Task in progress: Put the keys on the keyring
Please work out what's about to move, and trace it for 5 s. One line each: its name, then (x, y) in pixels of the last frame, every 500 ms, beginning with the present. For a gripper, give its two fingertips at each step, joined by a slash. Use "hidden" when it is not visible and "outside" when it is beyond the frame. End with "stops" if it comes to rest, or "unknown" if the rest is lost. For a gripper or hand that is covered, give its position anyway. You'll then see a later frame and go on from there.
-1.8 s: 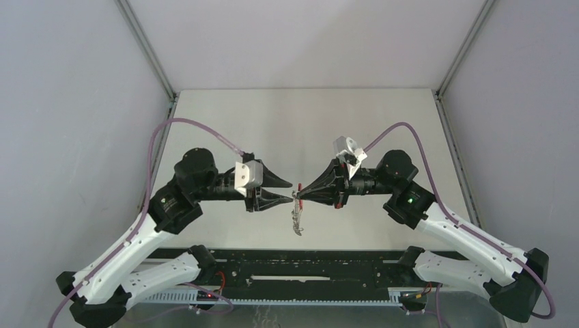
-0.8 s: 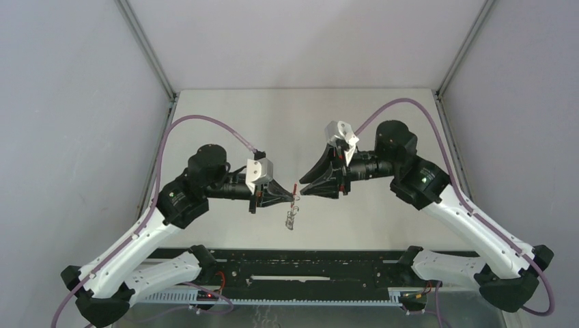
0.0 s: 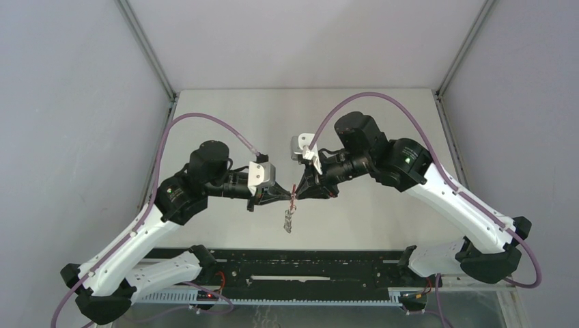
metal keyring plate with red handle: (290, 208) (289, 208) (289, 206) (300, 208) (289, 202) (291, 200) (292, 197) (295, 202) (299, 207) stops
silver key with black tag: (292, 207) (291, 207) (291, 204) (297, 203) (288, 201) (288, 198) (289, 194) (291, 198) (294, 201) stops
robot's left gripper: (291, 197)/(291, 197) (291, 197)/(291, 197) (290, 196)/(290, 196) (286, 186)/(286, 197) (287, 179)/(288, 195) (288, 192)/(288, 193) (288, 197)/(288, 197) (283, 182)/(285, 194) (288, 181)/(291, 199) (294, 188)/(295, 202) (295, 194)/(295, 202)
robot's right gripper: (296, 197)/(296, 194) (293, 197)/(293, 192) (291, 195)/(291, 195) (299, 190)/(299, 190) (293, 189)/(293, 189) (294, 187)/(294, 187) (292, 181)/(292, 181) (295, 182)/(295, 182) (296, 186)/(296, 186) stops

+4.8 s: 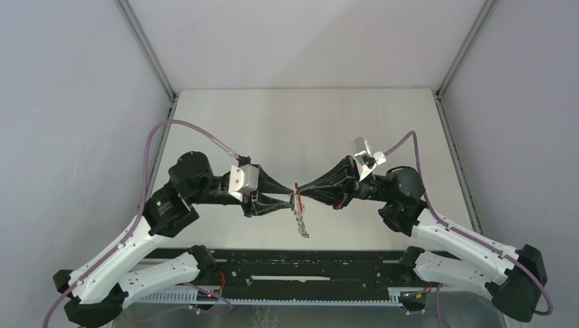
robot's left gripper: (294, 193)/(294, 204) (296, 196)/(296, 196) (293, 200)/(293, 200) (291, 201)/(291, 201) (291, 202)/(291, 202) (290, 201)/(290, 201) (287, 195)/(287, 205) (284, 180)/(285, 194) (284, 185)/(285, 194) (285, 192)/(285, 202) (284, 192)/(284, 200)
robot's right gripper: (297, 189)/(297, 189) (296, 192)/(296, 192) (301, 195)/(300, 182) (293, 199)/(292, 191) (292, 202)/(292, 196) (291, 200)/(291, 200) (296, 191)/(296, 191) stops

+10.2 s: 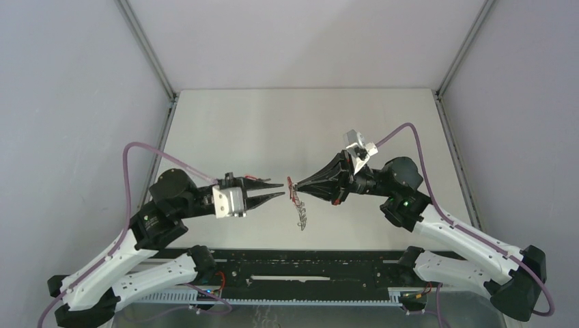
metal keyring plate with red handle: (297, 203) (302, 207) (297, 206) (295, 199) (291, 186) (288, 179) (294, 193) (303, 190) (295, 178) (291, 173) (291, 174)
silver key with black tag: (294, 197) (295, 198) (291, 200) (290, 194) (290, 184) (292, 175) (295, 189) (299, 184) (293, 169) (289, 161) (289, 162)
robot's left gripper: (286, 186)/(286, 191) (295, 193)/(295, 197) (293, 195)/(293, 195) (290, 187)/(290, 187) (287, 171)/(287, 171) (287, 170)/(287, 170) (276, 155)/(283, 172) (274, 169)/(280, 200) (285, 195)/(282, 212) (293, 195)/(294, 196) (294, 207)/(294, 207)
robot's right gripper: (295, 184)/(295, 184) (296, 187)/(296, 187) (295, 189)/(295, 189) (296, 203)/(297, 174) (285, 207)/(294, 179) (289, 184)/(290, 183) (296, 195)/(296, 195) (305, 194)/(305, 194) (295, 176)/(295, 176) stops

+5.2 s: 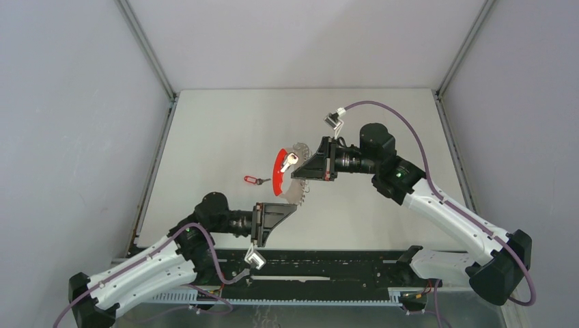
metal keyring plate with red handle: (291, 174) (291, 174) (291, 175) (290, 176) (283, 179) (286, 188) (285, 190) (284, 191) (283, 191) (283, 190) (287, 189)
silver key with black tag: (289, 162) (289, 162) (290, 162) (293, 165) (293, 178) (297, 196) (295, 202) (294, 201) stops
robot's left gripper: (297, 208)/(296, 208) (296, 204)/(295, 204) (295, 205)/(295, 205) (293, 200)/(293, 200) (288, 191)/(288, 191) (290, 182)/(290, 182) (289, 180)/(289, 180) (289, 179)/(289, 179) (289, 179)/(289, 179) (289, 179)/(289, 179) (286, 174)/(292, 190)
robot's right gripper: (293, 175)/(293, 175) (293, 175)/(293, 175) (293, 176)/(293, 176) (294, 173)/(298, 173) (308, 170)/(317, 164) (312, 205)/(317, 176) (292, 198)/(296, 185) (291, 188)/(293, 182) (289, 183)/(289, 183) (289, 183)/(292, 177) (297, 180)/(297, 180)

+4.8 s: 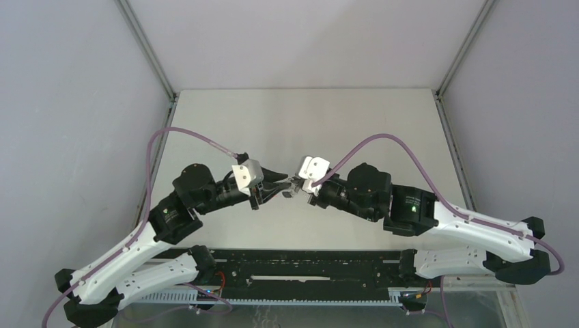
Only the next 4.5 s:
metal keyring plate with red handle: (286, 184) (290, 199) (284, 226) (286, 225) (284, 226) (283, 219) (291, 226) (296, 206) stops
silver key with black tag: (289, 192) (296, 212) (292, 235) (296, 234) (294, 231) (294, 221) (306, 233) (293, 205) (302, 215) (310, 224)
robot's left gripper: (288, 176)/(291, 182) (281, 178)/(285, 196) (288, 197)/(287, 207) (291, 210)/(290, 217) (292, 212)/(291, 217) (290, 214)/(290, 214) (291, 204)/(291, 204) (291, 192)/(291, 192) (295, 186)/(295, 186) (295, 180)/(295, 180)
robot's right gripper: (293, 179)/(293, 179) (305, 191)/(305, 191) (299, 212)/(299, 212) (297, 213)/(297, 213) (294, 215)/(294, 215) (292, 215)/(292, 215) (295, 212)/(295, 203) (307, 206)/(309, 192) (303, 196)/(304, 183) (300, 185)/(301, 178)

